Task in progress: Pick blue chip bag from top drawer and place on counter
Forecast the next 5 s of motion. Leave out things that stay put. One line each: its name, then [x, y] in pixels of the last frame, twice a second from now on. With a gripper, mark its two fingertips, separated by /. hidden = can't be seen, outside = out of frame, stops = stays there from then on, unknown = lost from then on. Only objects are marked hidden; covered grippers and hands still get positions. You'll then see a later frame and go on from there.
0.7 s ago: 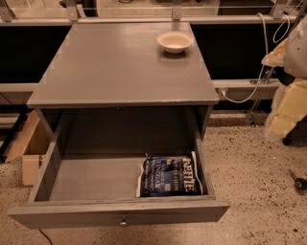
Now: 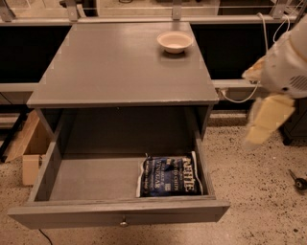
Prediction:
blue chip bag: [169, 177] [169, 177] [169, 177] [169, 177] [169, 177] [169, 177] [169, 177] [169, 177] [170, 176] [170, 173] [171, 157]
robot gripper: [248, 146]/[248, 131] [209, 158]/[208, 148] [187, 165]/[186, 154] [176, 168]/[174, 157] [170, 169]/[168, 159] [166, 171]/[165, 160] [166, 176]/[165, 165] [167, 181]/[168, 170] [167, 178]/[169, 170] [168, 171]/[171, 164] [170, 156]/[174, 148]

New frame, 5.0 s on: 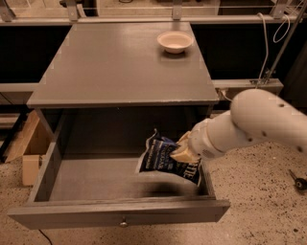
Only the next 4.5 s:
blue chip bag: [171, 157] [189, 141] [195, 134] [194, 122] [192, 92] [185, 72] [178, 59] [170, 61] [161, 62] [156, 63]
robot gripper: [170, 156]/[174, 148] [194, 140]/[198, 133] [201, 134]/[206, 127] [199, 122]/[204, 116] [196, 92]/[201, 86] [187, 70]/[192, 64] [178, 56]/[182, 50] [167, 61]/[171, 51] [156, 66]/[160, 53] [149, 69]/[153, 54]

